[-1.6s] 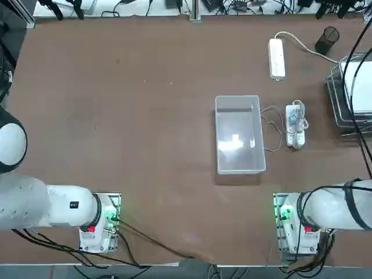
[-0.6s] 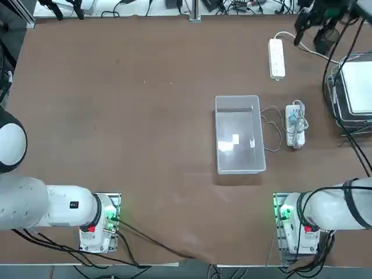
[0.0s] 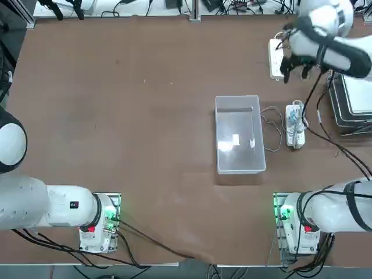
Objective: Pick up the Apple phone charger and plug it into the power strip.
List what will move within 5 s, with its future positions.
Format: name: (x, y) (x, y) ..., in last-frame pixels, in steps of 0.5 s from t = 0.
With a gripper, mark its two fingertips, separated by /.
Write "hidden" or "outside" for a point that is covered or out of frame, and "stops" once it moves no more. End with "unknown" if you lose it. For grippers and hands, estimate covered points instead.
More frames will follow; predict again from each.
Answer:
right gripper: (285, 82)/(305, 78) (283, 96)/(301, 93) (283, 107)/(301, 104) (285, 113)/(302, 110) (285, 116)/(302, 114) (285, 119)/(301, 116) (286, 120)/(300, 118) (288, 121)/(298, 119) (289, 119)/(298, 116) (289, 117)/(297, 115) (288, 112)/(297, 111)

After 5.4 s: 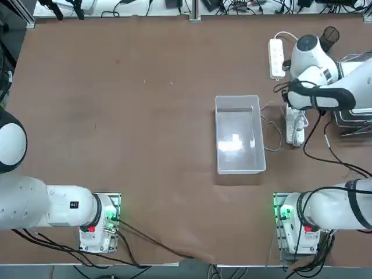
pale blue phone charger: (292, 107) (293, 82) (288, 59) (285, 57) (285, 60) (285, 62) (282, 66) (281, 67) stops
right gripper: (288, 106)/(298, 106) (287, 84)/(297, 83) (282, 62)/(293, 62) (280, 59)/(289, 59) (281, 61)/(290, 61) (280, 63)/(289, 64) (278, 66)/(287, 67) (277, 68)/(286, 68) stops

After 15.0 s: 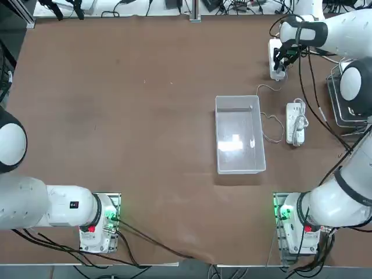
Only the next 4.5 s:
right gripper: (276, 70)/(284, 71) (276, 70)/(284, 71) (276, 70)/(284, 71) (276, 70)/(284, 71) (274, 71)/(283, 71) (272, 69)/(285, 71) (275, 61)/(290, 63) (283, 47)/(299, 48) (293, 32)/(311, 32) (300, 24)/(319, 23)

